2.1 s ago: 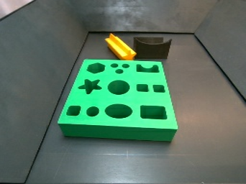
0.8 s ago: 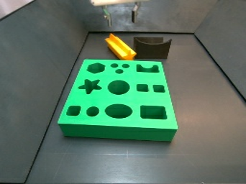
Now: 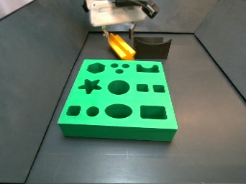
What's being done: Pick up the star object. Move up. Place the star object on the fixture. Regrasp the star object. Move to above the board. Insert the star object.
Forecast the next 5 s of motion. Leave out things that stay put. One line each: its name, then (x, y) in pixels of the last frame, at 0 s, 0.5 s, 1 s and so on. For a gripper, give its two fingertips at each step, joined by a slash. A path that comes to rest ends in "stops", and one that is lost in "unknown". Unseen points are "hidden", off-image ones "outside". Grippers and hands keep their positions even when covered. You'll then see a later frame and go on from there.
orange star peg: (122, 48) (123, 48) (124, 48) (124, 47) (124, 41) (123, 32) (124, 18) (125, 8) (132, 5) (143, 5) (152, 4)
gripper: (130, 40)/(111, 43) (123, 46)/(115, 48) (124, 46)/(115, 47) (124, 46)/(115, 48) (123, 42)/(114, 44) (124, 31)/(115, 33) (125, 18)/(115, 20) (125, 1)/(114, 3) (136, 3)/(125, 3) (148, 3)/(136, 4) (156, 3)/(144, 4)

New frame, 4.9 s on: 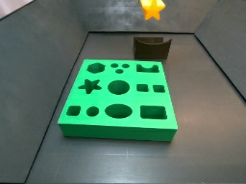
orange star peg: (151, 5) (156, 2) (155, 1) (155, 14) (155, 29) (154, 35) stops
gripper: (155, 3)/(143, 4) (160, 3)/(148, 3) (160, 3)/(148, 2) (157, 21)/(147, 20) (156, 40)/(146, 40) (157, 43)/(147, 42) (164, 39)/(142, 38) (168, 20)/(145, 19) (175, 7)/(148, 5) outside outside

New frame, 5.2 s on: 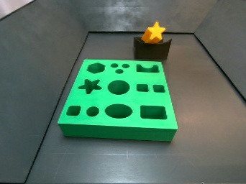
orange star peg: (153, 35) (153, 35) (153, 35) (153, 35) (153, 35) (153, 35) (153, 35) (152, 28) (152, 19) (150, 10) (146, 0)
gripper: outside outside outside outside outside (174, 2)/(146, 1) (170, 24)/(144, 23) (167, 38)/(143, 38) (161, 29)/(150, 29) (161, 9)/(149, 8) outside

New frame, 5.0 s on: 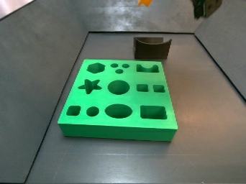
orange star peg: (146, 0) hidden hidden hidden (125, 4) (124, 5) (120, 8) (113, 14) (106, 23) (100, 35) (94, 40)
gripper: outside outside outside outside outside outside outside outside outside (108, 19)/(88, 13) (100, 30)/(82, 24)

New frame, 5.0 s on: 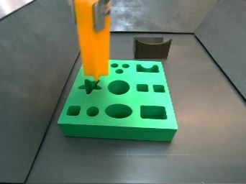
orange star peg: (94, 40) (88, 48) (86, 53) (83, 55) (82, 56) (84, 56) (85, 55) (86, 57) (90, 65) (91, 72) (91, 74)
gripper: (100, 30)/(82, 24) (94, 44)/(79, 37) (91, 47)/(77, 39) (88, 50)/(74, 42) (87, 51)/(74, 42) (87, 50)/(74, 42) (91, 50)/(77, 42) (90, 51)/(77, 43) (94, 61)/(82, 54) (94, 70)/(82, 63) (94, 72)/(83, 65)

